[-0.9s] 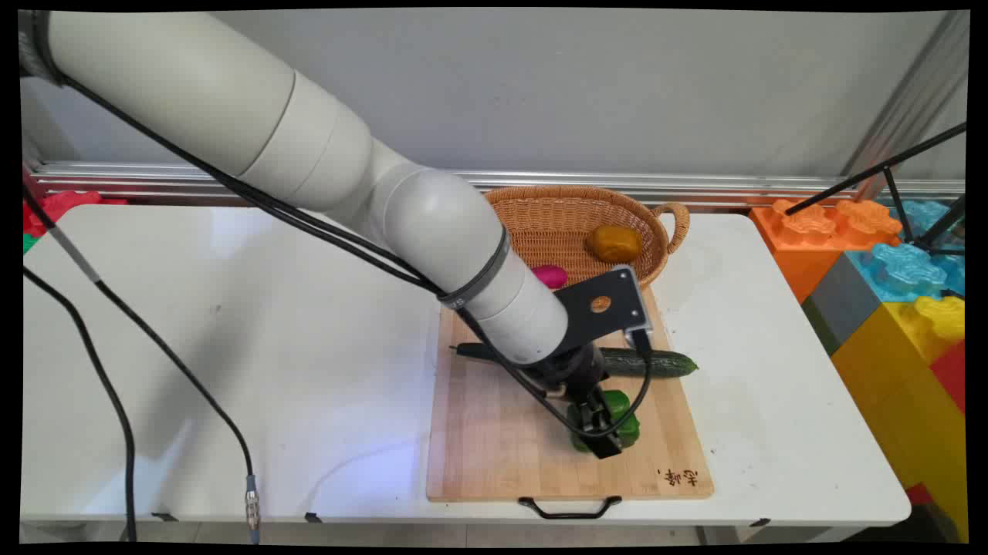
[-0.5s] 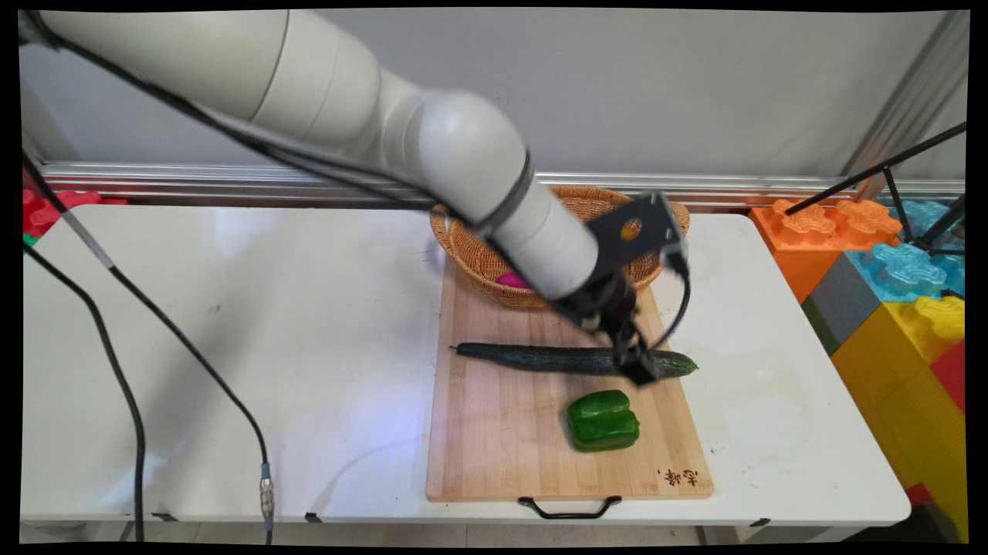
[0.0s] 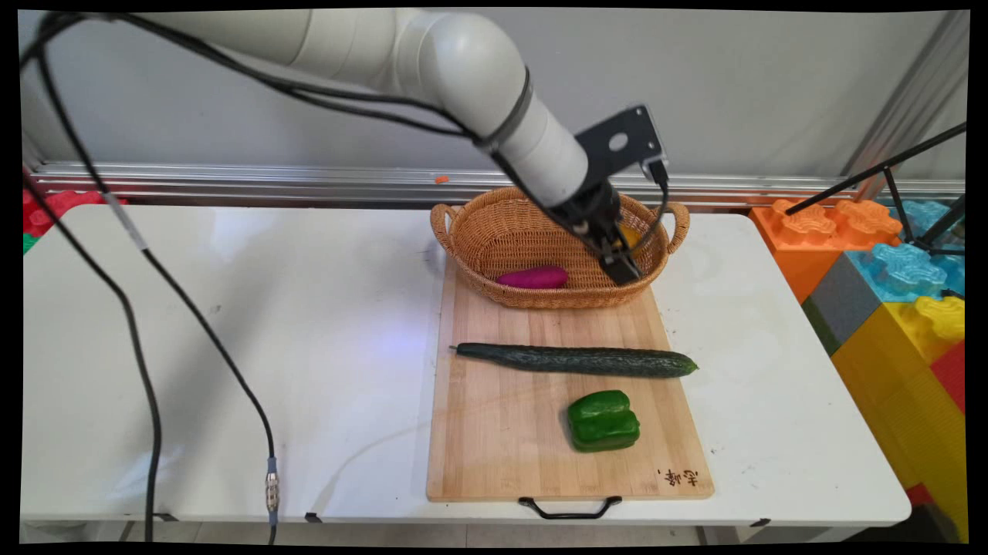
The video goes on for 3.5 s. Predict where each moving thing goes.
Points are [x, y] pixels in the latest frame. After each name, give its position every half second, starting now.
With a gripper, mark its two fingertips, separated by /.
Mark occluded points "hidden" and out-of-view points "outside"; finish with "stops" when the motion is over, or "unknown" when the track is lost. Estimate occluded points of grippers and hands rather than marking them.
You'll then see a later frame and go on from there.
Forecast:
yellow-brown potato: [614, 244] [614, 244] [614, 244] [615, 243] [622, 234] [592, 211] [549, 241] [507, 313]
black robot gripper: [628, 282]/[619, 242] [612, 249]/[606, 216] [609, 255]/[604, 224] [612, 266]/[609, 231] [619, 256]/[614, 225] [590, 233]/[587, 201] [547, 264]/[545, 229] [500, 339]/[500, 300]

